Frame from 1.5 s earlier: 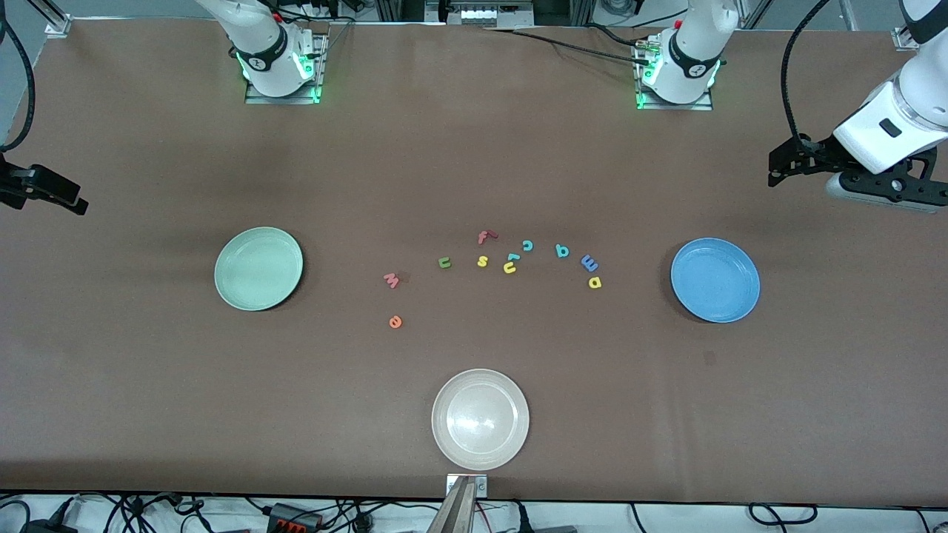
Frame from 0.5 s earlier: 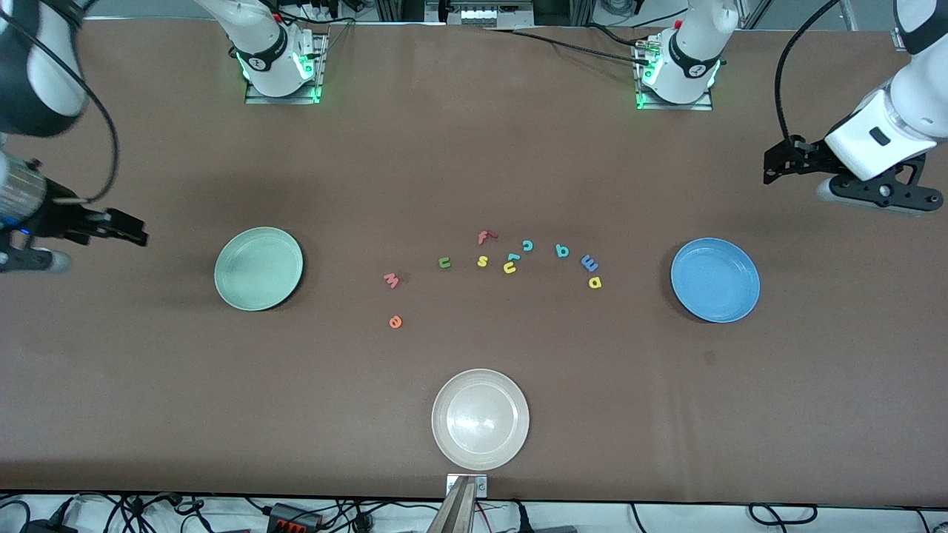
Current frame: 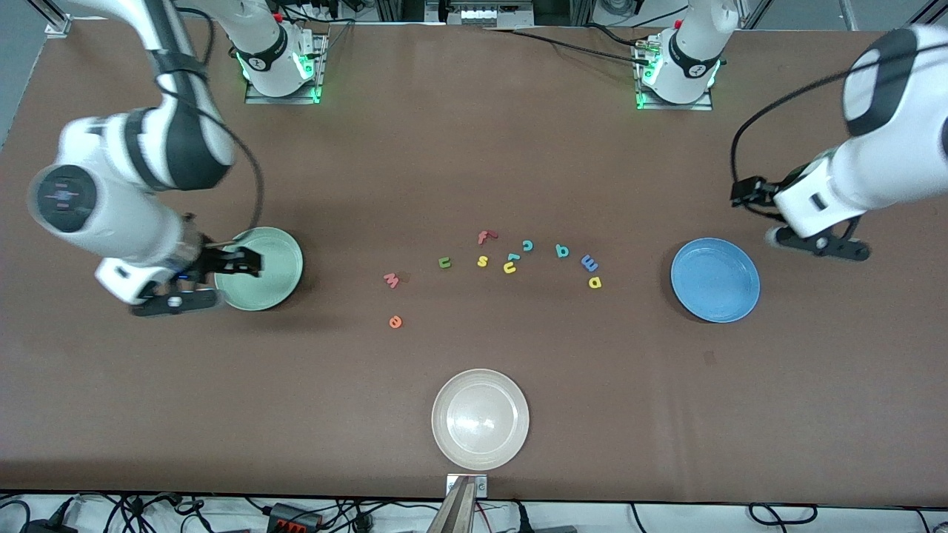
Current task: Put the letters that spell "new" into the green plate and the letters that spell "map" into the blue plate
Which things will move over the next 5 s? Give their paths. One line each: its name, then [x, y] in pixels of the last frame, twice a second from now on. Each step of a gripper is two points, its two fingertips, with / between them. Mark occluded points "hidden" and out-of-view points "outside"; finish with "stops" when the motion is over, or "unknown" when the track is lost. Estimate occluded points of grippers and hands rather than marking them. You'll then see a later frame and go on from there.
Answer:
robot's left gripper: [734, 203]/[785, 214] [649, 261]/[696, 260] [610, 283]/[651, 279] [592, 283]/[621, 280] [579, 284]/[606, 280] [582, 283]/[602, 280] [589, 286]/[601, 285] [635, 286]/[647, 285] [700, 284]/[713, 285] [690, 287]/[701, 288] [682, 285]/[712, 288]
robot's right gripper: [211, 278]/[259, 273] [317, 294]/[359, 282] [364, 319]/[404, 304] [374, 329]/[409, 315] [380, 328]/[409, 317] [387, 327]/[409, 319] [390, 326]/[406, 320] [391, 327]/[403, 323] [326, 304]/[339, 302] [278, 266]/[291, 264] [239, 262]/[252, 260]

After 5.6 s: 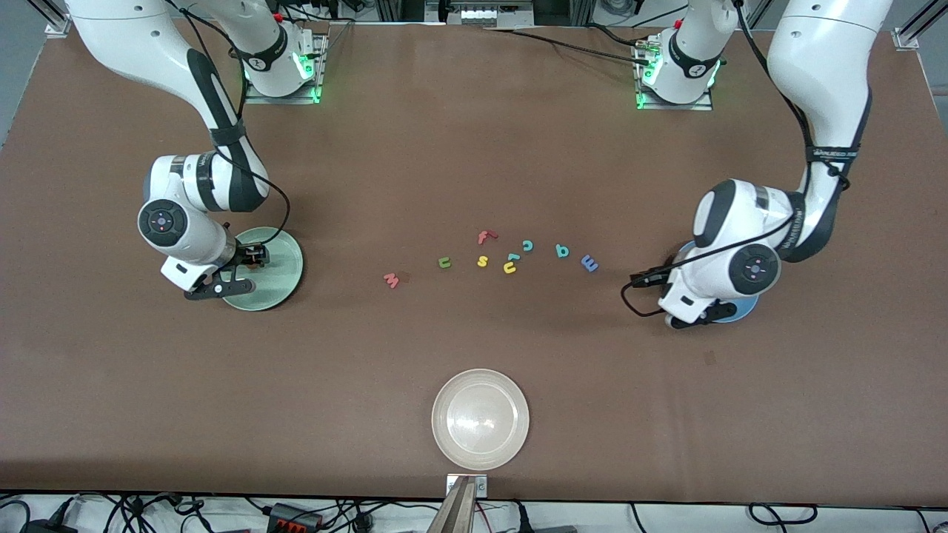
robot's left gripper: [640, 278]/[679, 269] [587, 276]/[619, 256] [575, 268]/[598, 253] [577, 266]/[589, 258] [583, 267]/[592, 262] [618, 268]/[628, 263] [668, 270]/[680, 268] [722, 268]/[734, 268] [704, 263]/[717, 264] [688, 263]/[727, 266] [642, 256]/[684, 263]
robot's right gripper: [235, 266]/[262, 262] [248, 275]/[290, 264] [319, 287]/[358, 270] [354, 287]/[389, 267] [372, 284]/[396, 270] [378, 287]/[401, 273] [383, 284]/[403, 272] [386, 286]/[404, 275] [390, 286]/[400, 279] [367, 282]/[377, 277] [299, 270]/[310, 266]

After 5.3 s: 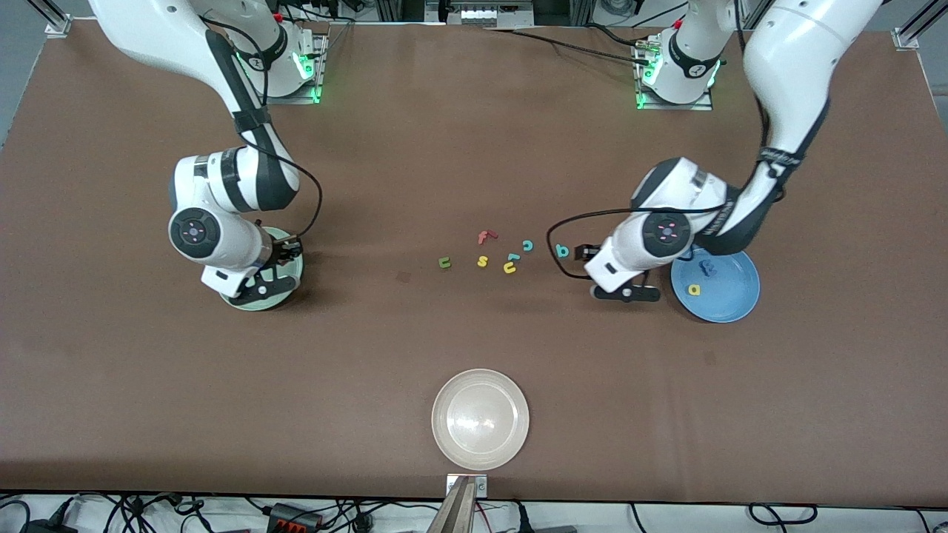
robot's left gripper: [588, 258]/[628, 260] [542, 256]/[579, 254] [548, 251]/[574, 249] [553, 253]/[569, 251] [557, 253]/[568, 252] [588, 261]/[600, 260] [652, 280]/[665, 281] [717, 295]/[729, 299] [711, 296]/[722, 300] [709, 294]/[729, 301] [710, 283]/[749, 296]
robot's right gripper: [281, 260]/[292, 257] [263, 260]/[274, 257] [264, 265]/[286, 259] [256, 270]/[296, 259] [346, 267]/[385, 255] [409, 265]/[447, 259] [427, 265]/[459, 262] [435, 262]/[460, 260] [435, 264]/[457, 262] stops

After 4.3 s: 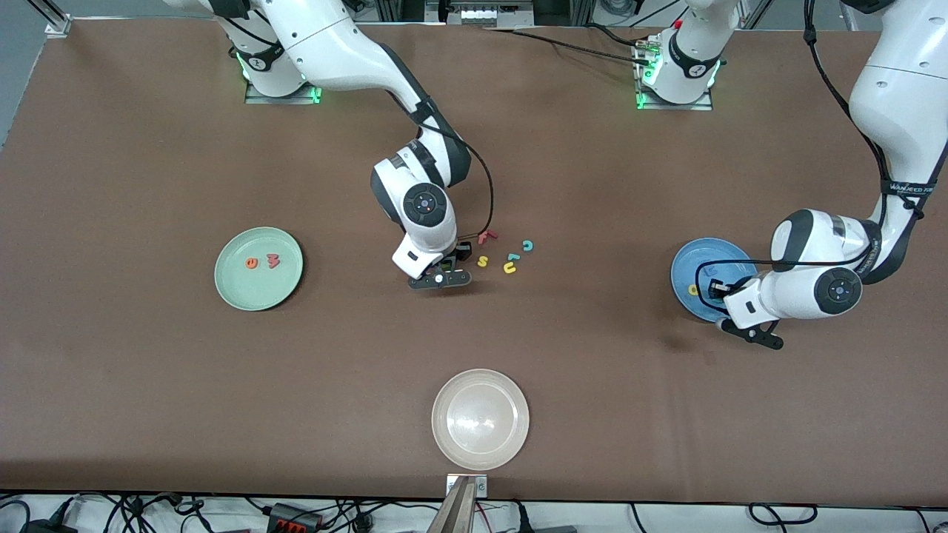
robot's left gripper: [713, 295]/[724, 299] [707, 291]/[739, 302] [709, 271]/[753, 281] [717, 249]/[768, 257] [729, 227]/[783, 235] [761, 205]/[820, 207] [773, 197]/[832, 199] [766, 193]/[825, 196] [770, 186]/[830, 195] [766, 185]/[827, 195] [756, 183]/[816, 195]
robot's right gripper: [435, 265]/[455, 263] [440, 266]/[451, 265] [429, 272]/[440, 272] [338, 280]/[350, 280] [264, 272]/[276, 270] [254, 272]/[265, 269] [259, 281]/[270, 279] [233, 276]/[270, 269] [162, 245]/[209, 243] [80, 232]/[133, 233] [21, 211]/[79, 214]

